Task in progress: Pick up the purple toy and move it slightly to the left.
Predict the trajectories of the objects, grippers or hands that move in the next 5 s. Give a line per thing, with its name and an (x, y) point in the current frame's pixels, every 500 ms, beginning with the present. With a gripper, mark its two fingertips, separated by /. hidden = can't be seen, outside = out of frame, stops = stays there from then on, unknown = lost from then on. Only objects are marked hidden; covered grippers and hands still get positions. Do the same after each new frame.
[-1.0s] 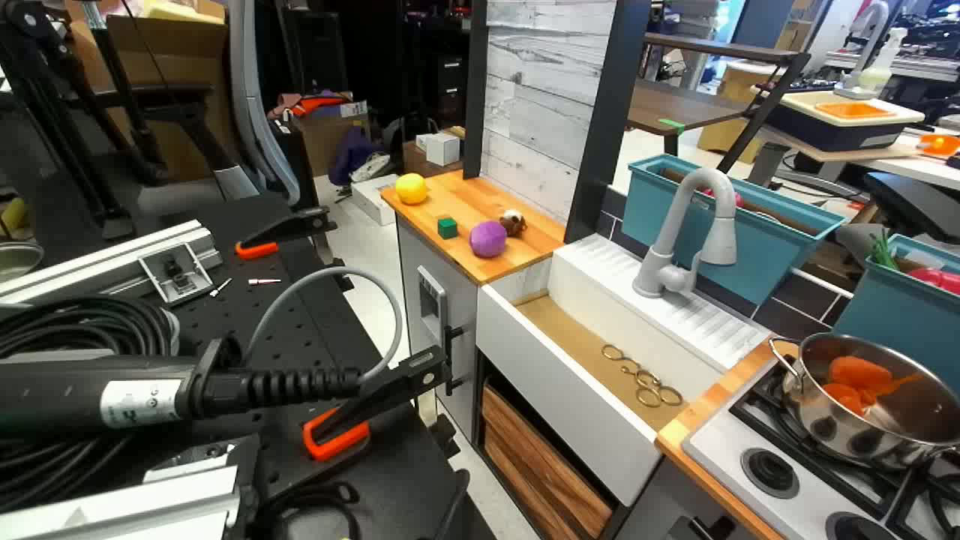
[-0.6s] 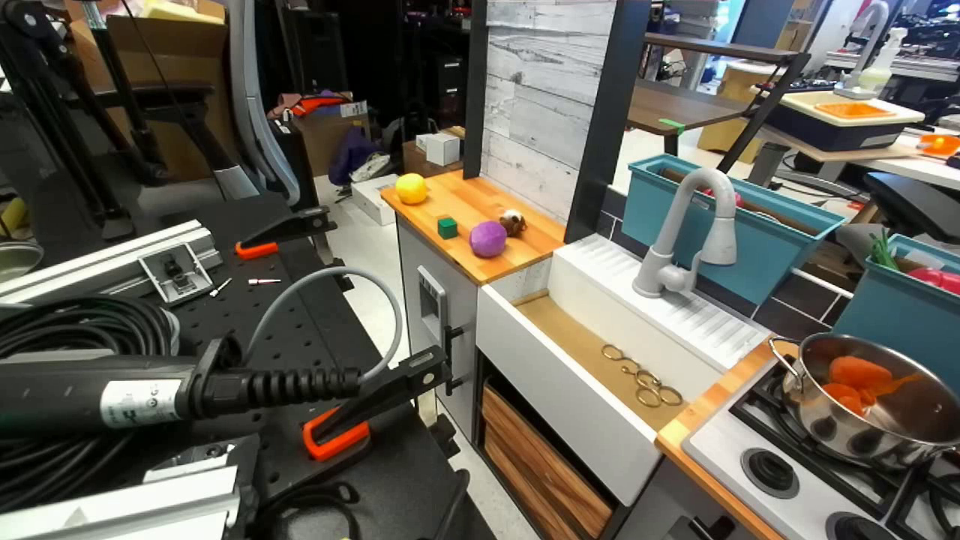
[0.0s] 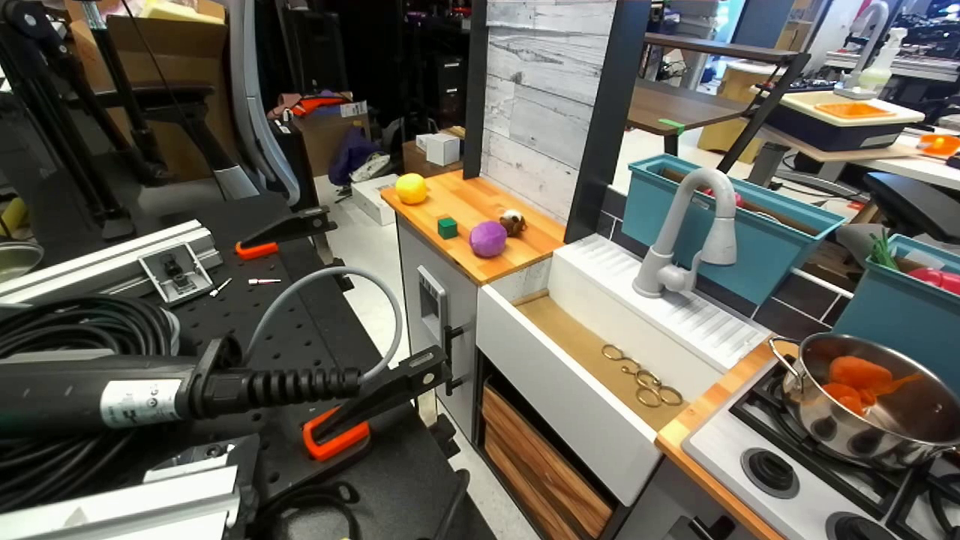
purple plush ball toy: (487, 239) (487, 239) (487, 239) (487, 239) (487, 239) (487, 239) (488, 236) (490, 224) (471, 171) (464, 188) (469, 203)
gripper: outside outside (503, 51)/(438, 46) (492, 152)/(446, 136) (482, 223)/(443, 205) (495, 241)/(460, 226) (503, 248)/(476, 236) (497, 231)/(485, 225) (475, 177)/(469, 173) (468, 191)/(461, 187) (473, 212)/(465, 206)

